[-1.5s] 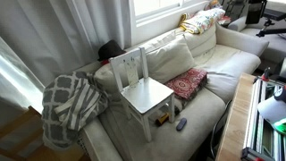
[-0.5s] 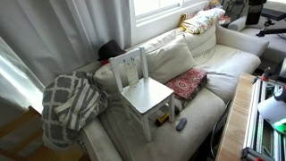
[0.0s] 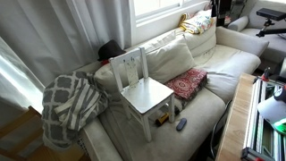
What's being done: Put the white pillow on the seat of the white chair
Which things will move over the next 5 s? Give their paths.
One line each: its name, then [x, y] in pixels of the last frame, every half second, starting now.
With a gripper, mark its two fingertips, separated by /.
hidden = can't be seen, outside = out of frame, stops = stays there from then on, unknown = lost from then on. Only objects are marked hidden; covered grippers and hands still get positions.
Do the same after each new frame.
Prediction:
gripper: [214, 17]/[219, 26] [187, 19]/[192, 27] [185, 19]/[191, 27] [185, 20]/[190, 28] [177, 28]/[182, 34] [171, 36]/[175, 42] [169, 37]/[173, 43] [169, 38]/[173, 44] [166, 41]/[169, 47] [162, 44]/[166, 50] [158, 47]/[162, 53]

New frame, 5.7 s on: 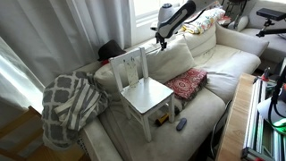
white pillow: [168, 60] [168, 60] [168, 61] [168, 60] [170, 55] [174, 48] [177, 46] [178, 48] [168, 56] [155, 58] [144, 61]
gripper: [157, 43]/[162, 50] [158, 49]/[163, 55] [157, 52]/[161, 56] [159, 52]/[160, 54] [164, 44]/[165, 46] [172, 33]/[174, 34] [177, 31]/[179, 32] [179, 30]/[181, 31] [168, 37]/[170, 38] [154, 34]/[157, 36] [144, 36]/[146, 37]

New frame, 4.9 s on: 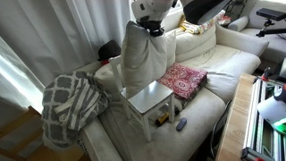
white pillow: [144, 60] [139, 67] [135, 70] [133, 71] stops
gripper: [145, 35]/[148, 37] [138, 43]/[141, 44] [131, 46]/[134, 48] [128, 47]/[131, 49] [128, 52]/[130, 54] [122, 49]/[133, 55] [122, 44]/[136, 53] [127, 30]/[139, 41] [145, 19]/[153, 28] [161, 8]/[168, 15] [178, 2]/[185, 8]

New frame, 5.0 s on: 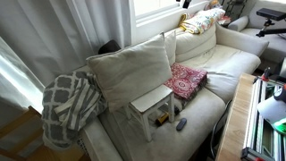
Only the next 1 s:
gripper: [178, 2]/[185, 8] outside/[200, 3] outside/[203, 2]

